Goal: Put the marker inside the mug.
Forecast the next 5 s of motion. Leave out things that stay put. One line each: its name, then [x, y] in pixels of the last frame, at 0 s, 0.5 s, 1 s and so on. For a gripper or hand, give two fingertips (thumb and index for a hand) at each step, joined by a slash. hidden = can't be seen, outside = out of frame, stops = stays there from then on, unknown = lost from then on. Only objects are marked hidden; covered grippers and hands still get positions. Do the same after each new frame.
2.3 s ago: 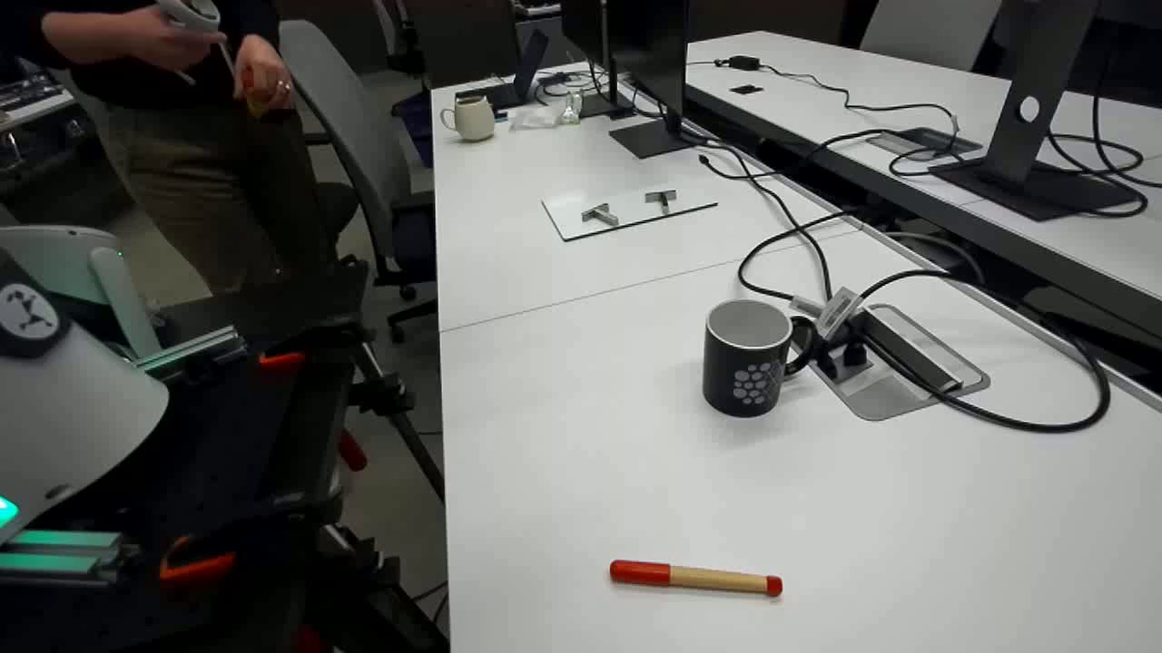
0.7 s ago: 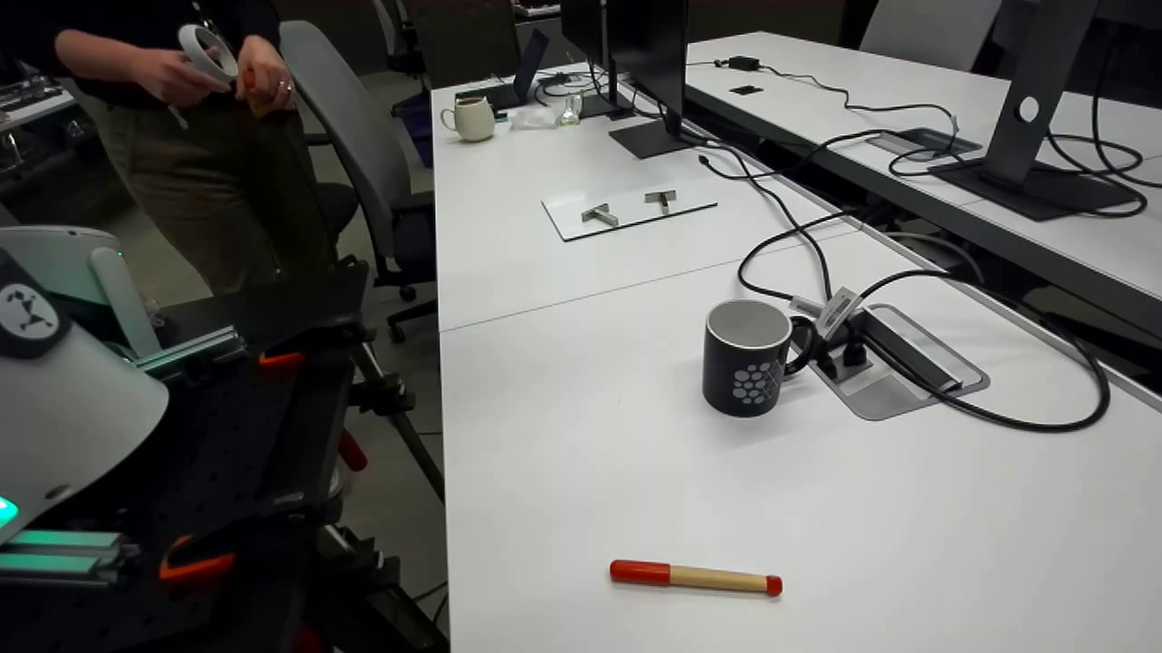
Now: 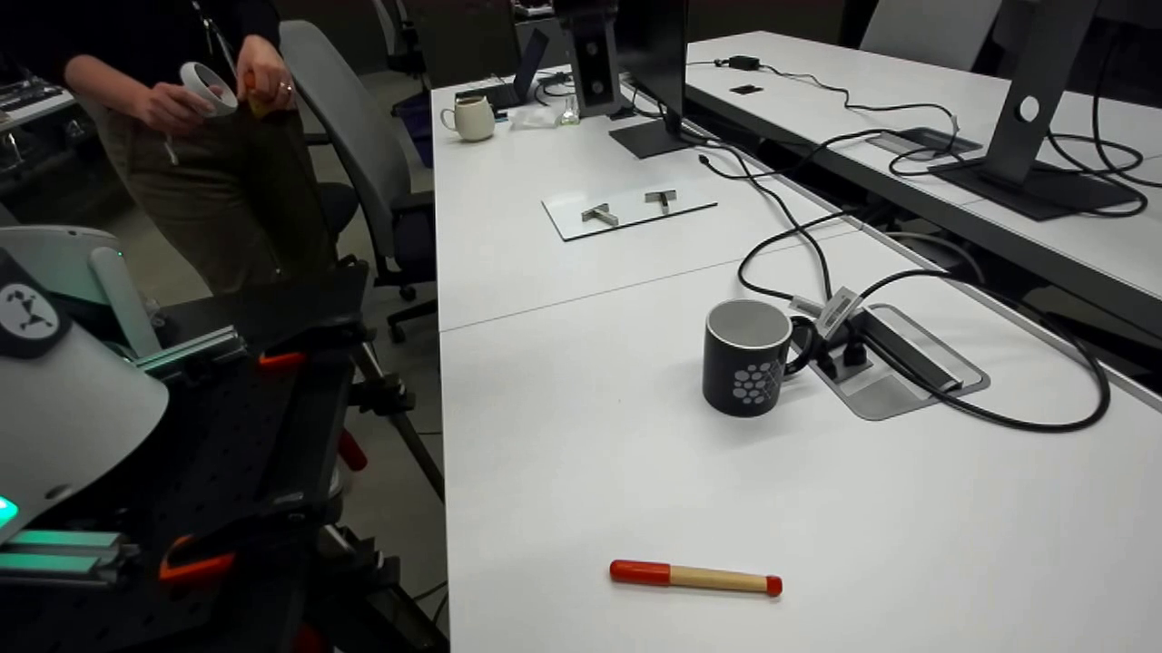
white VR controller: [203, 91] [172, 46] [140, 2] [150, 37] [161, 71] [160, 72] [150, 49] [140, 27] [141, 33] [143, 40] [148, 25]
hand on the left: [200, 96]/[211, 114] [176, 48]/[191, 60] [153, 0]/[171, 5] [159, 39]/[181, 49] [165, 79]/[190, 92] [164, 79]/[188, 94] [159, 54]/[177, 70] [155, 29]/[166, 45] [154, 37]/[168, 51] [154, 47]/[170, 58] [153, 27]/[175, 46]
gripper: [611, 114]/[602, 75] [601, 204]/[611, 161] [609, 212]/[615, 167] [618, 329]/[623, 264] [654, 406]/[649, 335] [660, 475]/[656, 394] [660, 471]/[656, 391] [646, 522]/[645, 437] [668, 549]/[664, 460] [683, 565]/[678, 474] [674, 580]/[671, 490]

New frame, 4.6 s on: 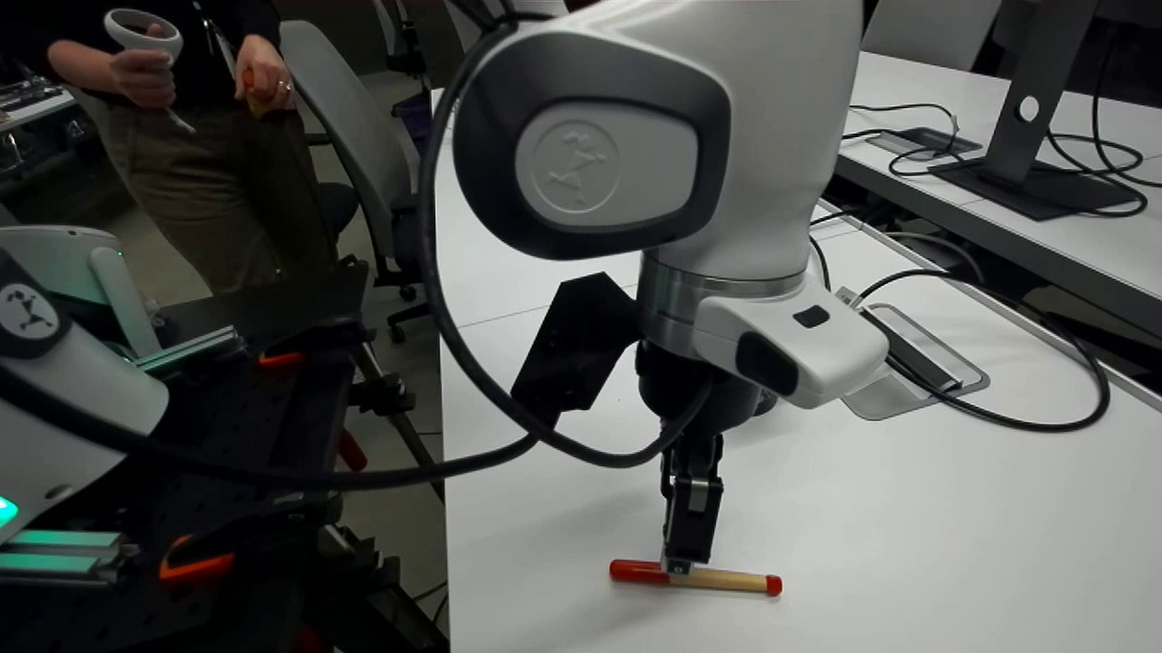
tan marker with red cap: [695, 579] [695, 579] [695, 579] [695, 579] [695, 579] [695, 579] [696, 580] [697, 588] [697, 593] [697, 598] [692, 612]
white VR controller: [143, 42] [148, 20] [132, 3] [140, 13] [137, 18] [134, 22] [133, 27] [131, 27] [106, 23] [80, 19] [46, 20]
small yellow handheld device: [256, 94] [256, 94] [256, 94] [256, 94] [256, 94] [256, 94] [256, 94] [255, 95] [241, 112] [226, 129] [199, 140]
hand on the left: [154, 49]/[171, 60] [152, 22]/[175, 41] [145, 2]/[165, 7] [145, 17]/[165, 29] [143, 22]/[164, 33] [142, 26]/[163, 37] [140, 34]/[160, 47] [138, 32]/[158, 45] [111, 27]/[136, 40] [83, 22]/[113, 35] [50, 21]/[84, 32]
hand on the right: [238, 96]/[256, 103] [238, 96]/[256, 103] [238, 96]/[256, 103] [238, 96]/[256, 103] [238, 96]/[256, 103] [238, 96]/[256, 103] [238, 96]/[256, 103] [237, 97]/[255, 105] [224, 117]/[241, 123] [211, 136]/[228, 141] [187, 151]/[203, 153]
gripper: [680, 569]/[675, 479] [674, 581]/[670, 491] [691, 579]/[684, 488] [737, 593]/[722, 499] [723, 606]/[713, 512] [740, 624]/[729, 526] [743, 630]/[733, 546] [751, 619]/[746, 582] [759, 613]/[755, 584] [759, 613]/[755, 584] [749, 630]/[743, 599]

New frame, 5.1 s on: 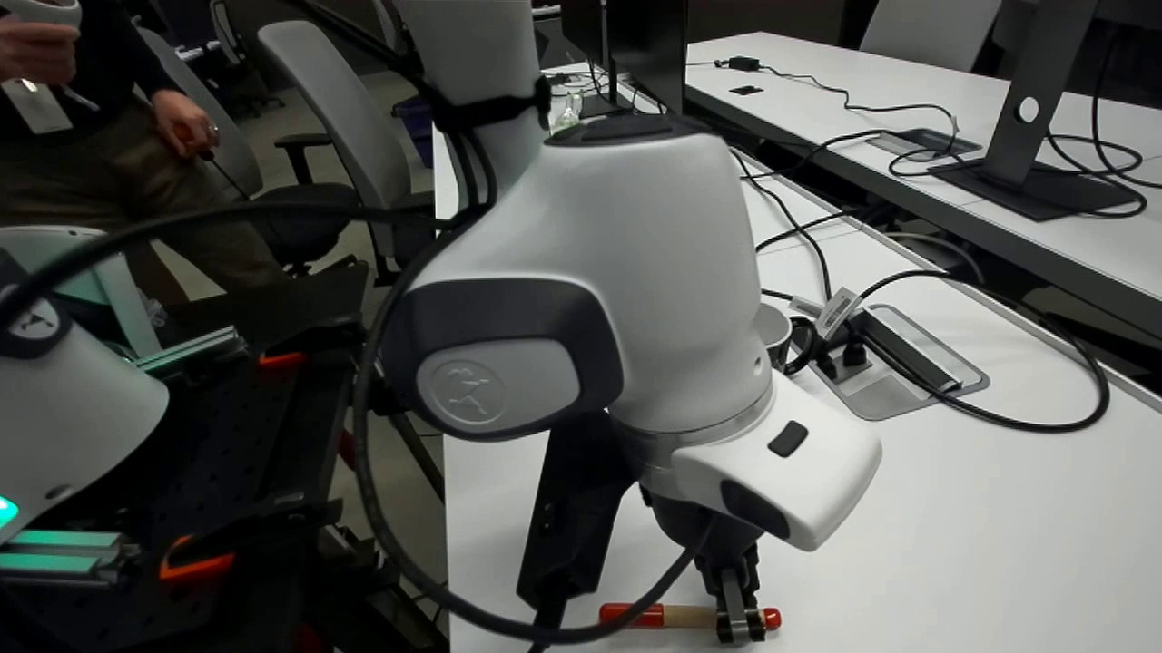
tan marker with red cap: [690, 617] [691, 651] [763, 651] [808, 539] [841, 431] [887, 342] [952, 215] [1018, 88] [990, 22] [950, 3] [952, 2]
white VR controller: [38, 22] [18, 4] hidden hidden hidden hidden hidden [122, 24] [48, 22] hidden hidden
small yellow handheld device: [191, 140] [172, 135] [196, 127] [239, 84] [254, 93] stops
hand on the left: [44, 22]/[78, 33] [25, 0]/[56, 4] [80, 0]/[111, 5] outside outside [145, 1]/[170, 1] [135, 14]/[161, 22] [126, 28]/[151, 42] [51, 28]/[79, 39] [143, 6]/[169, 10] [163, 0]/[190, 2]
hand on the right: [180, 151]/[196, 152] [161, 148]/[178, 150] [185, 142]/[200, 143] [219, 88]/[237, 93] [231, 94]/[249, 100] stops
gripper: [748, 633]/[741, 602] outside/[730, 637] outside/[796, 644] [880, 525]/[857, 504] [904, 423]/[885, 405] [951, 339]/[931, 322] [967, 316]/[946, 301] [1096, 50]/[1071, 46] outside outside outside

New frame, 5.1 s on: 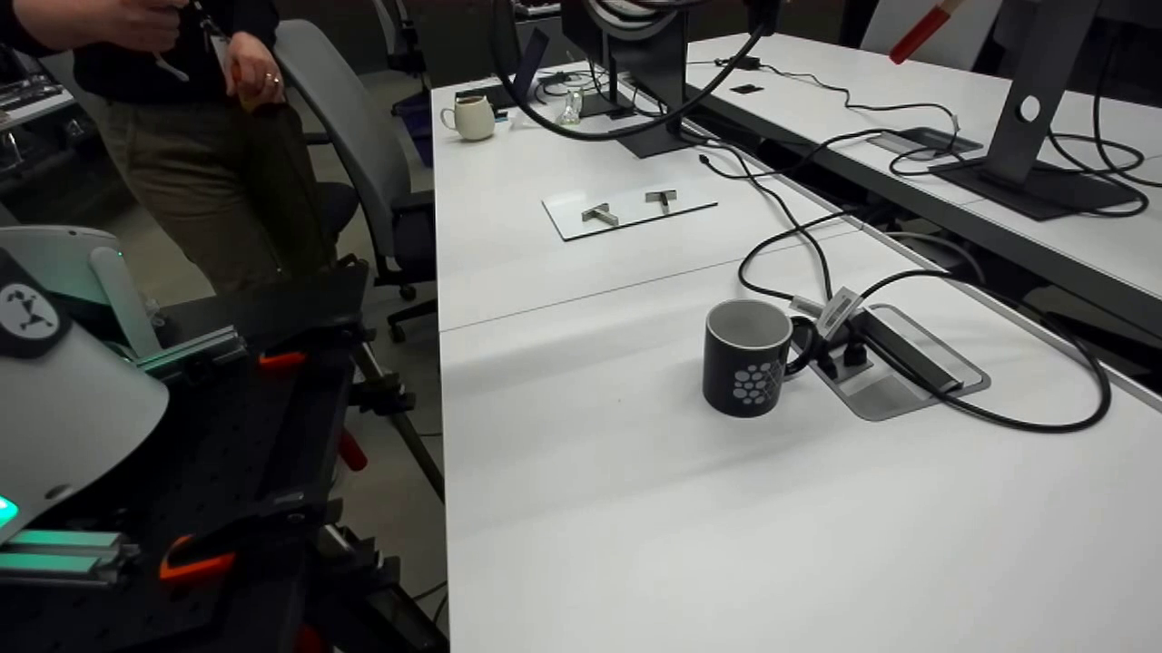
tan marker with red cap: [955, 2] [947, 53] [889, 146] [831, 218] [805, 234] [794, 224] [793, 250] [793, 279] [792, 283] [792, 273] [759, 314]
white VR controller: hidden [89, 2] [62, 4] [88, 3] [126, 5] [158, 11] [161, 11] [161, 11] [173, 12] stops
hand on the left: [160, 0]/[187, 2] [100, 0]/[129, 12] [64, 1]/[95, 16] [89, 1]/[120, 15] [131, 5]/[162, 17] [158, 14]/[189, 25] [161, 14]/[191, 25] [161, 13]/[192, 25] [171, 16]/[202, 28] [178, 19]/[211, 30] [177, 20]/[212, 32]
gripper: outside [1017, 30]/[1012, 16] [920, 121]/[923, 104] [858, 235]/[871, 216] [842, 221]/[853, 203] [823, 210]/[830, 194] [822, 261]/[832, 243] [824, 283]/[834, 265] [822, 281]/[831, 264] [820, 267]/[828, 251] [818, 273]/[831, 246]

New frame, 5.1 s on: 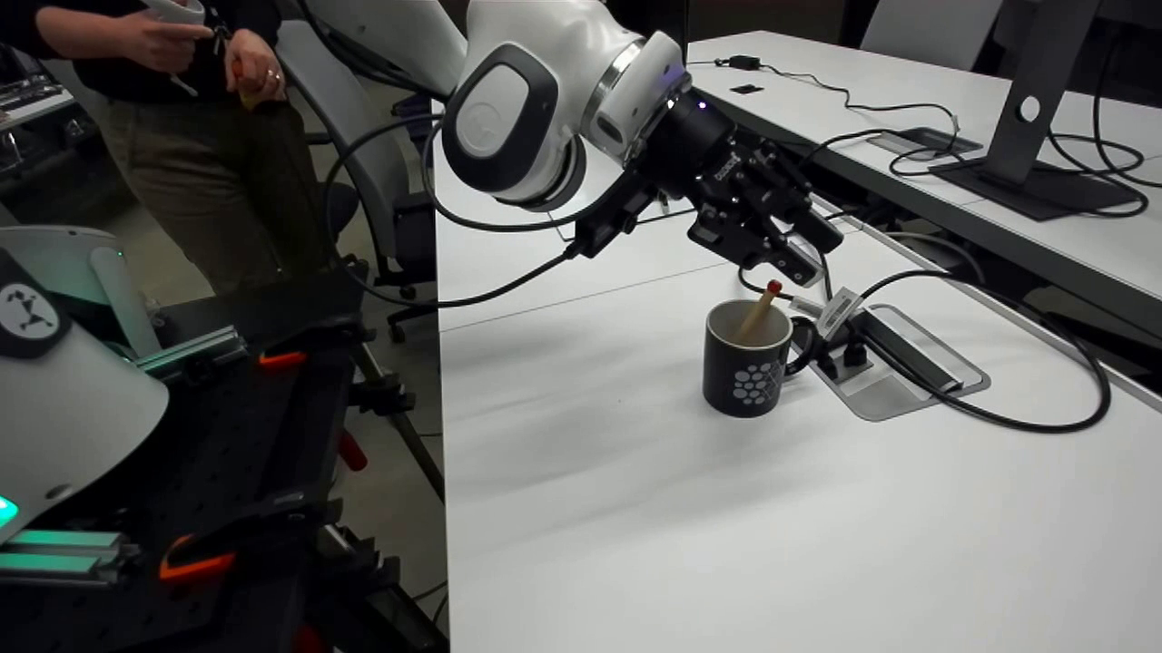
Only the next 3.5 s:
white VR controller: [172, 14] [153, 9] [133, 3] [106, 6] [77, 12] [88, 22] [125, 25] [131, 13]
hand on the left: [176, 20]/[212, 33] [157, 11]/[194, 24] [137, 3]/[175, 16] [110, 9]/[155, 16] [82, 17]/[134, 17] [95, 26]/[145, 40] [132, 26]/[175, 55] [134, 18]/[180, 33]
gripper: [816, 278]/[834, 243] [801, 283]/[832, 227] [794, 257]/[801, 210] [814, 181]/[793, 151] [859, 35]/[830, 6] outside [750, 285]/[761, 229] [773, 313]/[785, 251]

